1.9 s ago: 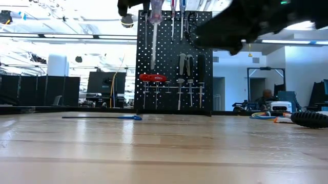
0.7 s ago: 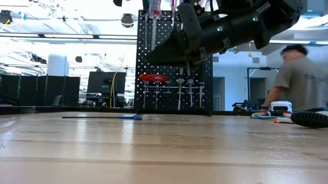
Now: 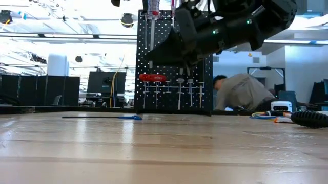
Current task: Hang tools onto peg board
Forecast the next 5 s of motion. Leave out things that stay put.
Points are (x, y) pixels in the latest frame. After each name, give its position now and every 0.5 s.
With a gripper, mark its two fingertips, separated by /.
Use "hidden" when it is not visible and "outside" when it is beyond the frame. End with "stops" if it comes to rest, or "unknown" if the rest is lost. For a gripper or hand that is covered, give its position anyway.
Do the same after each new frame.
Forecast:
large clear-and-red screwdriver: (153, 28) (154, 29) hidden hidden (154, 7) (156, 8) (157, 10) (157, 11) (158, 12) stops
robot's left gripper: outside outside (129, 3)/outside (129, 5)/(134, 0) (128, 8)/(133, 4) stops
robot's right gripper: (146, 58)/(150, 63) (148, 63)/(149, 63) (155, 24)/(156, 24) (151, 14)/(151, 14) (153, 28)/(153, 28) (157, 33)/(157, 33) (157, 33)/(158, 34) (156, 29)/(163, 33) (159, 17)/(166, 21) (161, 12)/(167, 16) outside

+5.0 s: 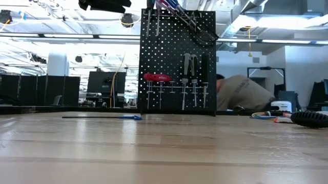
large clear-and-red screwdriver: (158, 14) (158, 14) (158, 14) (160, 14) (162, 14) (166, 14) (174, 14) stops
black pegboard: (177, 62) (177, 62) (177, 62) (179, 63) (181, 63) (185, 63) (193, 63) stops
small clear-and-red screwdriver: (176, 13) (176, 13) (175, 13) (176, 13) (178, 13) (181, 13) (188, 12) stops
clear-and-blue screwdriver: (183, 13) (183, 13) (184, 13) (187, 13) (190, 12) (193, 12) (200, 12) (201, 14) stops
robot's right gripper: outside outside (169, 1)/outside (179, 1)/outside outside outside outside (191, 2)/outside outside outside (177, 7)/(180, 5)

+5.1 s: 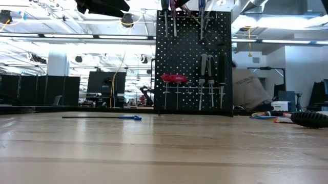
large clear-and-red screwdriver: (174, 14) (177, 14) (183, 15) (186, 15) (186, 16) (186, 16) (186, 16) (187, 16) (189, 16) stops
black pegboard: (193, 63) (196, 63) (201, 63) (204, 63) (204, 63) (204, 63) (204, 63) (205, 63) (208, 63) stops
small clear-and-red screwdriver: (189, 12) (192, 9) (198, 7) (202, 6) (204, 6) (204, 7) (204, 8) (204, 11) (207, 14) (208, 16) (208, 17)
clear-and-blue screwdriver: (202, 16) (204, 16) (210, 16) (213, 15) (215, 14) (215, 13) (215, 13) (216, 13) (218, 13) stops
robot's right gripper: (178, 7)/(180, 5) outside outside outside outside outside outside outside (199, 1)/(203, 1) (198, 1)/(206, 1) outside

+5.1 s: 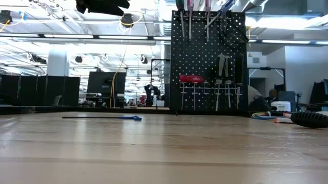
blue T-handle hex key: (106, 118) (106, 118) (106, 118) (106, 118) (106, 118) (106, 118) (107, 118) (122, 112) (143, 90) (151, 65) (152, 58)
robot's left gripper: (124, 12)/(129, 6) (124, 11)/(130, 5) (124, 11)/(130, 5) (124, 11)/(129, 5) (115, 19)/(118, 14) (116, 70)/(118, 65) (106, 118)/(106, 120) (117, 123)/(117, 123) (150, 88)/(150, 88) (153, 64)/(153, 64) (154, 52)/(154, 52)
robot's right gripper: outside (235, 6)/(244, 5) (224, 0)/outside outside outside (266, 60)/(263, 63) (244, 93)/(241, 91) (242, 94)/(239, 91) (204, 86)/(205, 85) (178, 71)/(185, 76) (175, 36)/(182, 45)

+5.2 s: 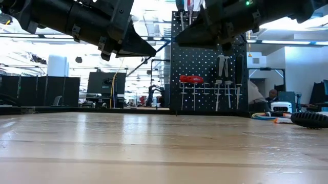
blue T-handle hex key: (153, 55) (165, 50) (177, 46) (184, 44) (187, 38) (197, 21) (203, 11) (203, 11) (203, 12) (201, 15) (199, 17)
robot's left gripper: (154, 52)/(154, 52) (153, 58)/(153, 57) (171, 66)/(175, 62) (184, 68)/(185, 67) (184, 68)/(184, 68) (204, 18)/(204, 18) outside outside (209, 16)/(211, 10) (180, 44)/(183, 40) (153, 55)/(154, 49)
robot's right gripper: (175, 39)/(179, 44) (184, 36)/(185, 36) (207, 15)/(207, 15) (210, 19)/(210, 20) (217, 21)/(216, 24) (260, 18)/(256, 25) (201, 22)/(204, 27) (204, 11)/(204, 13) (206, 19)/(206, 19) (205, 39)/(205, 39) (199, 28)/(199, 28)

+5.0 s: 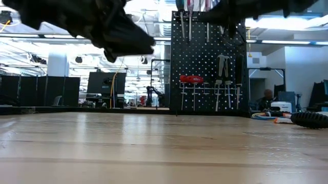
blue T-handle hex key: (199, 17) (197, 17) (199, 17) (198, 21) (200, 25) stops
robot's left gripper: (153, 55)/(154, 49) (150, 44)/(150, 37) (149, 47)/(149, 40) (149, 46)/(149, 39) (149, 47)/(149, 40) (149, 48)/(149, 40) (149, 47)/(149, 40) (148, 47)/(148, 39) (147, 47)/(148, 39) (147, 47)/(147, 39) (146, 51)/(146, 43)
robot's right gripper: (199, 28)/(199, 28) (194, 16)/(194, 16) (203, 21)/(203, 21) (200, 28)/(200, 28) (198, 38)/(199, 38) (199, 36)/(202, 42) (198, 34)/(199, 38) (214, 30)/(214, 34) (287, 56)/(284, 57) (283, 105)/(279, 97) (304, 116)/(301, 111)

